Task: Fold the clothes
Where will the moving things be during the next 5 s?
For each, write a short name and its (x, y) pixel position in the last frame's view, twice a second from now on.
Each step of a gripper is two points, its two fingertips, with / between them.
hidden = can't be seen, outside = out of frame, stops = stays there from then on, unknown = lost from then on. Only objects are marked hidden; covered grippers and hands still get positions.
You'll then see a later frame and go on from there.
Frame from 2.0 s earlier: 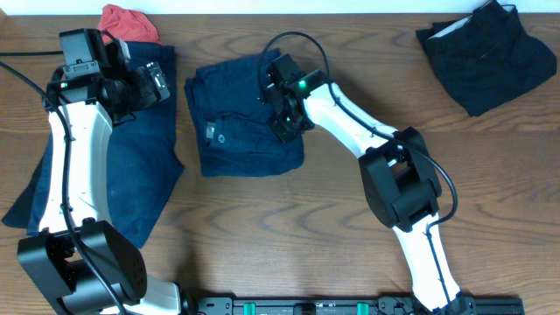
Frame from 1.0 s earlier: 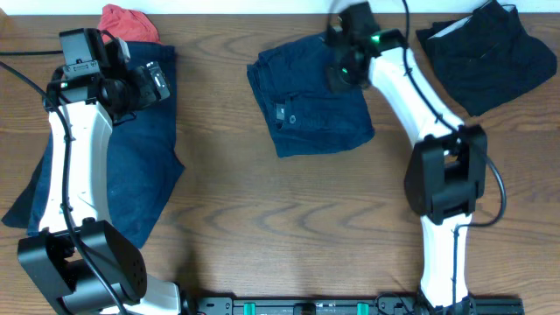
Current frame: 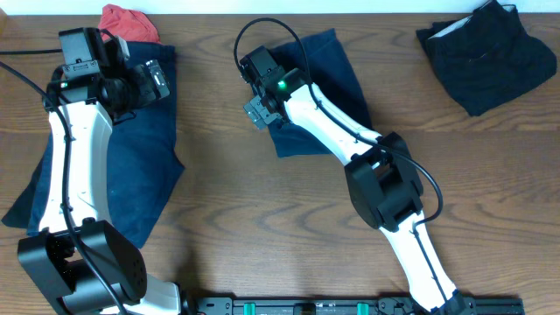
folded navy shorts: (313, 96) (314, 95) (316, 94) (332, 89) (371, 79) (410, 69) (464, 67) (500, 67) (493, 63) (487, 60) (482, 57)
robot's right gripper: (260, 113)/(290, 90) (262, 116)/(292, 97) (277, 109)/(287, 103) (298, 104)/(299, 104) (342, 43)/(343, 43) (402, 24)/(403, 24) (536, 11)/(538, 11) (548, 23)/(549, 23) (534, 27)/(535, 28) outside/(522, 11) outside/(522, 12)

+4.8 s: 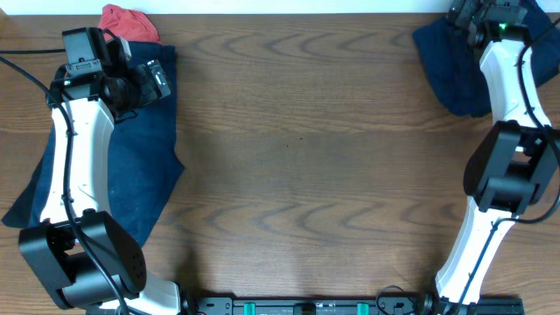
robot's right gripper: outside/(508, 13) (508, 4)/(553, 20) (491, 45)/(531, 54) (491, 55)/(523, 76) (505, 59)/(522, 91) (498, 51)/(526, 75) (492, 50)/(525, 71) outside/(544, 9) outside (380, 14)/(434, 8) (391, 31)/(446, 26)

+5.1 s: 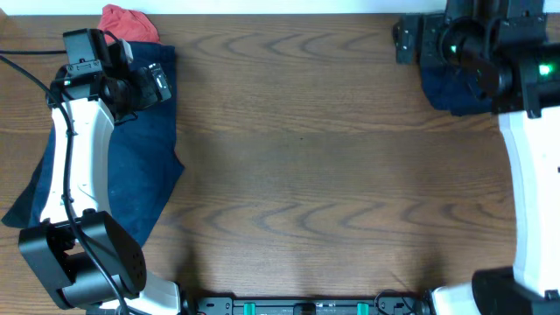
robot's left gripper: (133, 99)/(171, 84) (133, 99)/(171, 84) (133, 99)/(171, 84) (133, 99)/(171, 84) (133, 99)/(171, 84) (133, 99)/(171, 84) (138, 115)/(175, 98) (117, 92)/(164, 83) (133, 154)/(180, 150) (137, 170)/(184, 167) (137, 173)/(184, 170)
robot's right gripper: (395, 33)/(451, 28) (410, 105)/(464, 99) (401, 165)/(450, 159) (400, 178)/(447, 172) stops

